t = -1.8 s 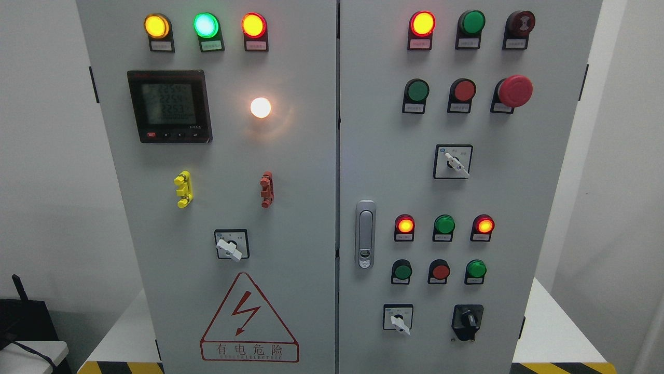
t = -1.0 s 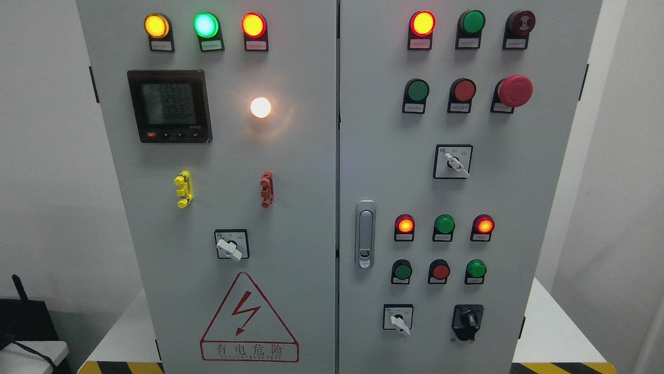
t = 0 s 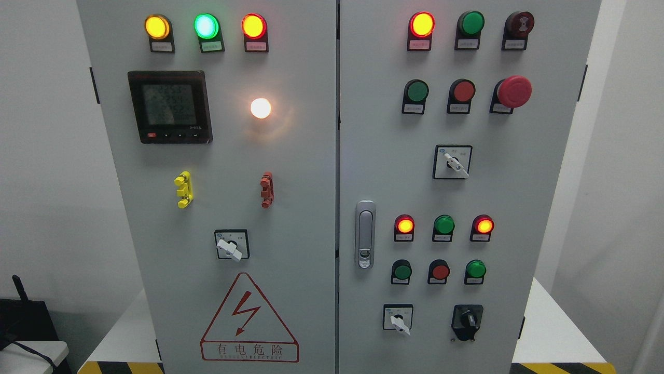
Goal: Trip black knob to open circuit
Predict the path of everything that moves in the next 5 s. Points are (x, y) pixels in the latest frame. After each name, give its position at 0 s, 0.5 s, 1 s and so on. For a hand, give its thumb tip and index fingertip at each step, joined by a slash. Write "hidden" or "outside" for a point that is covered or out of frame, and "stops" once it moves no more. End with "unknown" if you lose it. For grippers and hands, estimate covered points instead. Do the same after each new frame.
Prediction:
grey five-fingered robot hand: outside outside outside outside outside outside outside outside (495, 366)/(520, 351) (487, 364)/(510, 351) (475, 358)/(497, 346)

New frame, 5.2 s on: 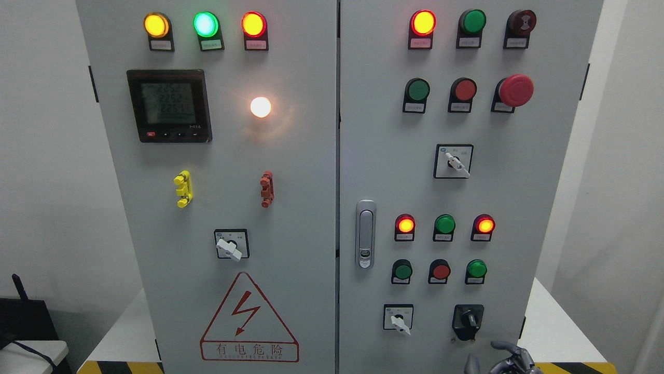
grey five-fingered robot hand: (471, 355)/(492, 344) (468, 348)/(489, 338) (462, 342)/(480, 331) (458, 339)/(476, 329) (460, 337)/(479, 329) (461, 336)/(479, 329) (462, 335)/(478, 328) stops

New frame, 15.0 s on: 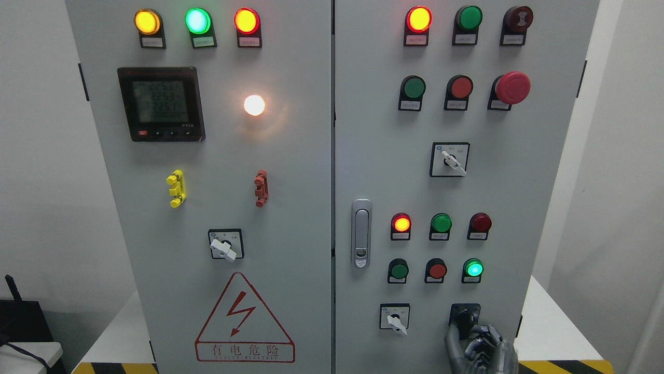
grey five-fingered robot hand: (452, 324)/(474, 327) (452, 323)/(468, 326) (452, 324)/(468, 327) (452, 325)/(467, 327) (452, 325)/(467, 327) (457, 324)/(470, 328) (460, 326)/(473, 330) (461, 328)/(475, 328) (461, 332)/(477, 329) (461, 338)/(480, 331) outside

